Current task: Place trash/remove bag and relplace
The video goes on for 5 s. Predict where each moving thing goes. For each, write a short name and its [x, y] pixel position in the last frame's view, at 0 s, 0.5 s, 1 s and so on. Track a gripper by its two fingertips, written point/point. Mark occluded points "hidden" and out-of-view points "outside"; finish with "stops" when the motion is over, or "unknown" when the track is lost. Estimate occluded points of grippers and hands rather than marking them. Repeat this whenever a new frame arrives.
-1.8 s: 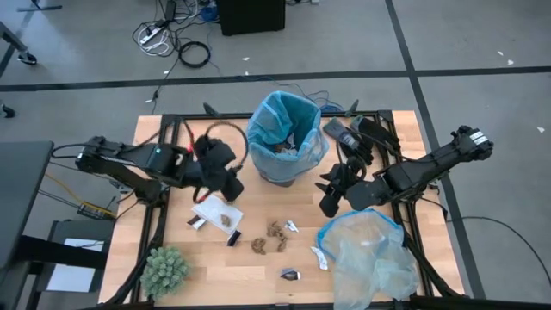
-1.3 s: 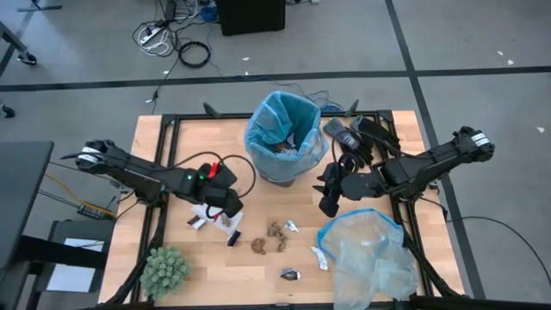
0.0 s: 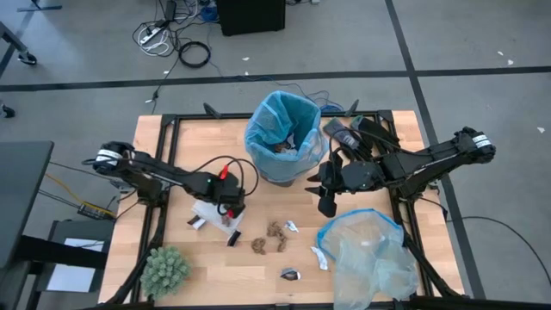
robot's left gripper: [224, 193]/[233, 201] [229, 199]/[232, 202] [233, 198]/[234, 199] [246, 190]/[246, 191] [265, 171]/[265, 173] [280, 130]/[280, 132] [283, 130]/[286, 134] [276, 127]/[280, 131] [279, 132]/[282, 136] [282, 130]/[286, 135] [288, 126]/[292, 131]
robot's right gripper: [305, 189]/[306, 181] [304, 187]/[306, 179] [304, 185]/[306, 177] [304, 185]/[306, 177] [304, 185]/[306, 178] [300, 172]/[303, 165] [296, 168]/[300, 159] [296, 166]/[299, 157] [295, 162]/[299, 153] [295, 164]/[299, 155] [296, 167]/[299, 158]

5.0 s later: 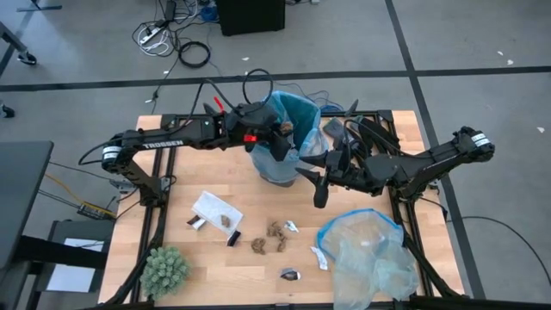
brown twine clump: [286, 127] hidden [281, 147] stops
robot's left gripper: [288, 126]/[292, 131] [286, 129]/[294, 141] [269, 110]/[278, 124] [238, 137]/[249, 149] [234, 184]/[246, 193] [228, 200]/[236, 215] [224, 212]/[227, 230] [225, 220]/[228, 236] [224, 216]/[226, 225] [229, 218]/[229, 218] [238, 219]/[238, 219]
robot's right gripper: [296, 167]/[299, 158] [296, 169]/[299, 159] [297, 181]/[299, 172] [291, 211]/[292, 202] [280, 237]/[280, 228] [267, 225]/[267, 216] [272, 231]/[273, 223] [272, 228]/[273, 220] [272, 227]/[273, 220] [271, 226]/[273, 219] [275, 223]/[277, 217]

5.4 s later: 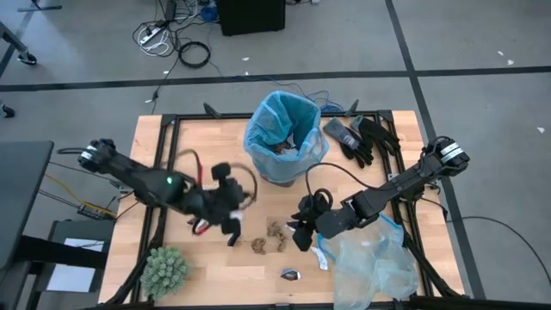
small brown twine clump: [245, 196] hidden hidden [283, 149] [283, 149] [283, 149] [283, 149] [283, 149] [283, 149] hidden hidden
long brown twine tangle: [277, 235] [277, 235] [277, 235] [277, 235] [277, 235] [276, 236] [267, 239] [259, 232] [267, 192] [271, 149] hidden
robot's left gripper: [250, 194]/[250, 194] [265, 135]/[265, 135] [274, 123]/[281, 134] [269, 126]/[275, 146] [229, 142]/[236, 160] [215, 154]/[224, 171] [217, 170]/[224, 184] [225, 186]/[231, 199] [231, 189]/[237, 203] [238, 200]/[244, 213] [251, 210]/[256, 224]
robot's right gripper: [286, 224]/[290, 217] [277, 225]/[280, 218] [285, 231]/[288, 223] [285, 243]/[290, 232] [274, 244]/[279, 233] [279, 241]/[279, 240] [267, 248]/[267, 247] [265, 235]/[265, 235] [272, 195]/[272, 195] [280, 152]/[280, 152] [282, 132]/[283, 132]

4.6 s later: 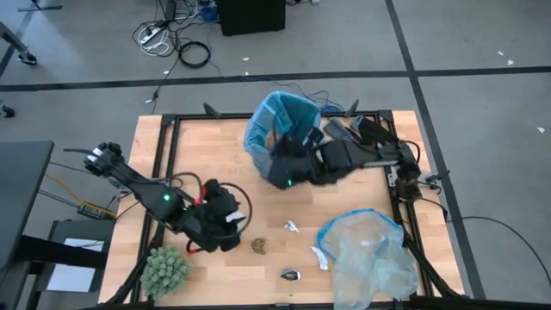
long brown twine tangle: [272, 140] hidden hidden hidden hidden [282, 148] stops
black wrapper scrap: hidden hidden hidden [233, 239] [233, 239] hidden hidden [236, 236] [243, 234] [254, 220] [265, 170]
robot's left gripper: [240, 205]/[245, 218] [252, 208]/[257, 222] [248, 202]/[255, 215] [235, 199]/[242, 212] [221, 220]/[229, 229] [226, 232]/[234, 240] [230, 233]/[237, 241] [233, 235]/[240, 243] [240, 244]/[240, 245] [250, 226]/[250, 226] [263, 170]/[263, 170]
robot's right gripper: [280, 145]/[280, 145] [282, 132]/[283, 131] [280, 133]/[286, 124] [282, 139]/[289, 128] [278, 180]/[283, 168] [274, 186]/[278, 174] [275, 192]/[279, 179] [274, 191]/[278, 180] [276, 196]/[279, 187] [288, 194]/[290, 186] [305, 182]/[307, 175]

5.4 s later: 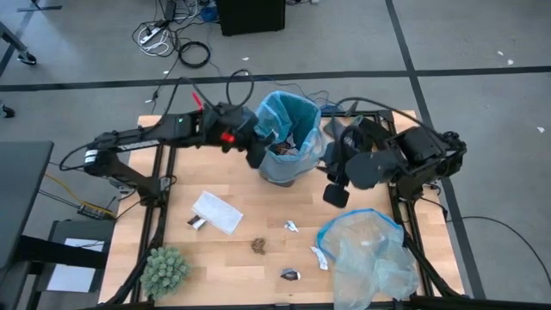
robot's left gripper: [271, 142]/[271, 142] [276, 132]/[279, 134] [272, 131]/[278, 140] [209, 130]/[217, 139] [181, 158]/[190, 164] [184, 201]/[191, 209] [189, 212]/[197, 219] [192, 221]/[199, 227] [196, 223]/[196, 223] [221, 205]/[222, 205] [235, 154]/[236, 154]
robot's right gripper: [315, 166]/[318, 159] [321, 143]/[323, 137] [307, 144]/[308, 138] [287, 146]/[288, 141] [272, 144]/[274, 139] [269, 138]/[270, 132] [268, 139]/[270, 134] [268, 144]/[269, 138] [270, 150]/[271, 145] [274, 156]/[275, 150] [277, 154]/[278, 148]

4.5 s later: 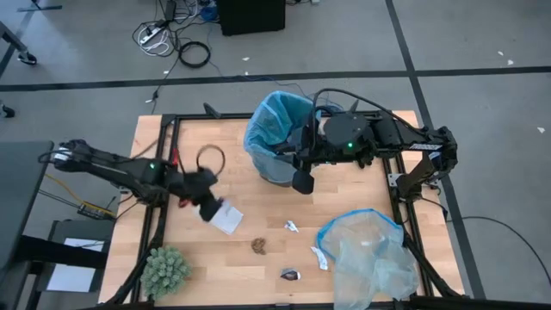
black and white wrapper scrap: hidden hidden [272, 131] [281, 147] hidden hidden hidden hidden hidden hidden hidden
white paper sheet: [217, 213] [217, 213] [217, 213] [217, 213] [217, 213] [217, 213] [217, 213] [217, 213] [218, 212] [224, 204] [235, 190]
robot's left gripper: [221, 205]/[222, 205] [235, 154]/[236, 154] [269, 131]/[271, 133] [271, 124]/[277, 136] [255, 123]/[262, 136] [213, 149]/[221, 161] [196, 172]/[206, 181] [199, 194]/[208, 202] [200, 197]/[210, 204] [205, 198]/[206, 198] [227, 192]/[227, 193]
robot's right gripper: [274, 156]/[275, 150] [277, 154]/[278, 148] [284, 158]/[285, 153] [285, 153]/[287, 148] [278, 158]/[279, 153] [263, 182]/[262, 177] [245, 188]/[244, 183] [246, 183]/[246, 177] [246, 183]/[246, 177] [246, 180]/[246, 175] [270, 187]/[270, 181]

